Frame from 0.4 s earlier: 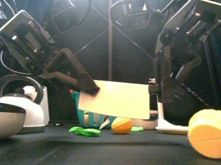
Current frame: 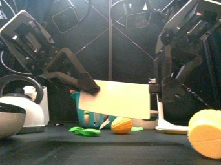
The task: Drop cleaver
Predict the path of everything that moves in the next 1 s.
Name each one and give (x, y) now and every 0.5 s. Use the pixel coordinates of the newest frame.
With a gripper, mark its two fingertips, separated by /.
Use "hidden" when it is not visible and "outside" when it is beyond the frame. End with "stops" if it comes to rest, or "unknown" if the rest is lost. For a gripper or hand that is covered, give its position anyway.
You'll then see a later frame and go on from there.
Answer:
toy cleaver with black handle: (121, 99) (129, 94) (185, 104)
left gripper: (99, 90)/(95, 94) (101, 78)/(96, 87) (100, 56)/(100, 65)
right gripper: (165, 102)/(161, 100) (170, 95)/(166, 93) (220, 102)/(220, 101)

